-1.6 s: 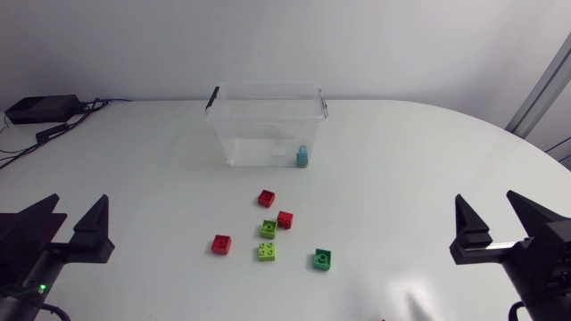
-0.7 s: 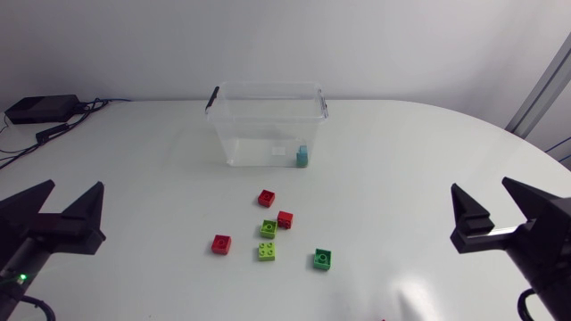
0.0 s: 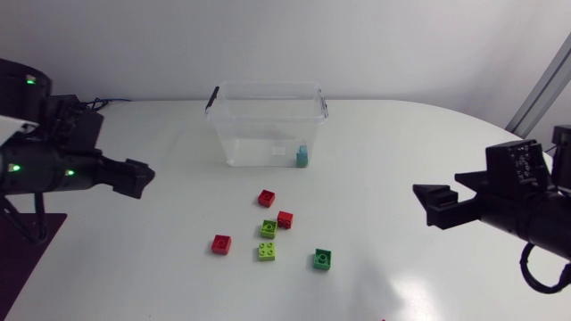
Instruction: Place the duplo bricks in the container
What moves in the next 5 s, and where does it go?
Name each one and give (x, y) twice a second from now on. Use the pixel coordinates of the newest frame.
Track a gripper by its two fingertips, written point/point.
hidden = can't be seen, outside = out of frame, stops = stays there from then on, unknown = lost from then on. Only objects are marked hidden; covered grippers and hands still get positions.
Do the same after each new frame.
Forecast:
red duplo brick: hidden hidden hidden hidden hidden hidden (375, 262) (357, 182) (339, 139) (318, 136) (297, 134)
red duplo brick: (221, 244) (221, 244) (221, 244) (221, 244) (221, 244) (221, 244) (221, 244) (221, 244) (219, 226) (215, 180) (210, 135)
robot's left gripper: (117, 171)/(157, 183) (162, 196)/(188, 220) (176, 204)/(194, 234) (180, 204)/(196, 234) (182, 206)/(198, 236) (184, 210)/(197, 241) (204, 228)/(206, 267) (220, 235)/(216, 270) (226, 251)/(223, 266) (214, 220)/(213, 234) (215, 139)/(218, 152)
robot's right gripper: (411, 189)/(456, 178) (385, 243)/(423, 229) (364, 287)/(398, 268) outside/(400, 301) outside/(399, 317) outside/(389, 319) (367, 263)/(380, 256) (349, 178)/(363, 173) (330, 124)/(343, 122) (310, 101)/(322, 100) (297, 103)/(323, 99)

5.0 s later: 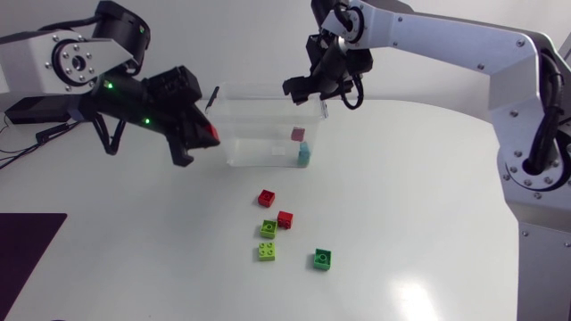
red duplo brick: (297, 134) (285, 141) (275, 147) stops
red duplo brick: (210, 135) (229, 119) (247, 116) (259, 150) (259, 150) (259, 150) hidden hidden (259, 150) stops
dark green duplo brick: (322, 259) (322, 259) (322, 259) hidden (321, 261) (330, 241) (345, 213) (347, 179) (343, 138) (322, 108) (294, 98)
lime green duplo brick: (267, 251) (267, 251) (267, 251) (267, 251) (267, 251) (267, 251) (267, 251) (264, 249) (258, 244) (243, 205) (227, 143)
robot's left gripper: (215, 139)/(218, 152) (235, 79)/(243, 87) (240, 88)/(257, 101) (226, 100)/(238, 129) (232, 193)/(231, 230) (253, 234)/(247, 273) (255, 247)/(250, 281) (263, 241)/(259, 272) (264, 254)/(263, 267) (238, 209)/(238, 222) (226, 144)/(229, 157)
robot's right gripper: (297, 103)/(323, 99) (306, 101)/(343, 94) (309, 239)/(339, 213) (312, 275)/(331, 243) (319, 283)/(330, 259) (331, 261)/(337, 249) (346, 226)/(353, 213) (360, 206)/(368, 195) (351, 159)/(361, 150) (320, 119)/(330, 114) (294, 102)/(304, 98)

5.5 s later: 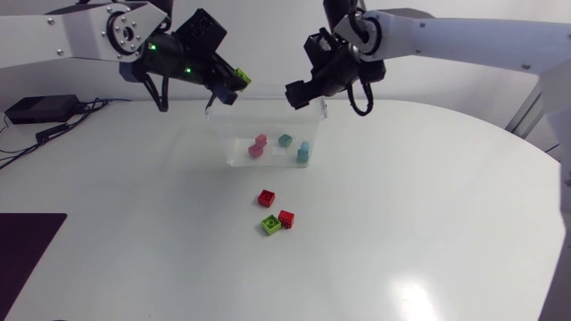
lime green duplo brick: (241, 78) (249, 84) (247, 105) (245, 127) (243, 148) (243, 148) (243, 148) hidden hidden hidden (243, 148)
red duplo brick: (286, 218) (286, 218) hidden hidden hidden (293, 206) (307, 164) (316, 119) (311, 99) (301, 115) (283, 145)
lime green duplo brick: (271, 225) (271, 225) (271, 225) (271, 225) (271, 225) (271, 225) (271, 225) (272, 225) (269, 218) (253, 184) (239, 124)
robot's left gripper: (239, 83)/(246, 92) (244, 84)/(254, 91) (238, 84)/(260, 99) (206, 90)/(230, 116) (189, 142)/(205, 176) (231, 190)/(241, 226) (249, 213)/(260, 245) (261, 213)/(275, 243) (268, 223)/(275, 238) (252, 194)/(258, 204) (228, 102)/(237, 111)
robot's right gripper: (290, 106)/(318, 95) (285, 162)/(316, 142) (286, 225)/(311, 200) (286, 231)/(304, 208) (285, 229)/(297, 212) (290, 223)/(295, 217) (307, 168)/(313, 162) (318, 121)/(325, 118) (309, 106)/(316, 103) (300, 96)/(308, 93) (290, 105)/(315, 98)

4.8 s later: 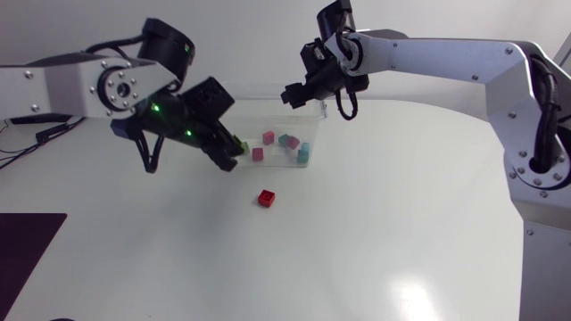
red duplo brick: (293, 143) (269, 149) (269, 149) hidden hidden hidden hidden hidden (287, 145) stops
lime green duplo brick: (234, 144) (246, 95) (251, 130) (253, 139) stops
robot's left gripper: (234, 148)/(242, 158) (243, 97)/(251, 104) (241, 84)/(261, 97) (206, 63)/(235, 80) (170, 108)/(200, 131) (160, 138)/(190, 164) (155, 156)/(184, 184) (148, 168)/(180, 195) (129, 169)/(168, 193) (117, 178)/(159, 201) (98, 176)/(145, 198)
robot's right gripper: (290, 104)/(310, 97) (294, 114)/(324, 102) (275, 189)/(301, 168) (264, 208)/(285, 187) (263, 213)/(280, 192) (260, 205)/(275, 187) (264, 208)/(270, 200) (272, 181)/(279, 173) (282, 117)/(292, 111) (288, 99)/(302, 92) (302, 85)/(335, 71)

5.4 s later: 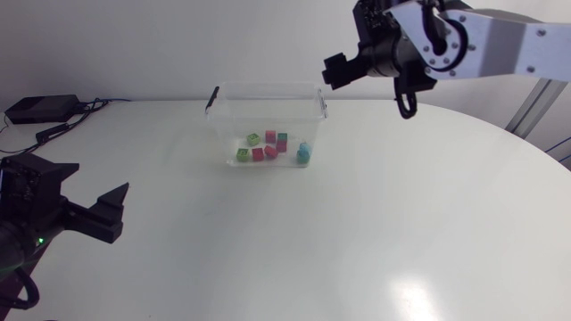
robot's left gripper: (84, 171)/(135, 193) (68, 174)/(123, 191) (49, 178)/(109, 192) (41, 185)/(103, 196) (35, 190)/(99, 199) (35, 191)/(98, 200) (36, 191)/(99, 199) (34, 191)/(98, 197) (29, 191)/(93, 192) (36, 188)/(99, 189) (38, 188)/(99, 189)
robot's right gripper: (338, 70)/(380, 54) (406, 79)/(460, 65) (465, 92)/(532, 79) (496, 123)/(569, 116) (515, 144)/outside (522, 156)/outside (518, 165)/outside (516, 170)/outside (507, 174)/outside (481, 184)/(552, 182) (477, 175)/(548, 172)

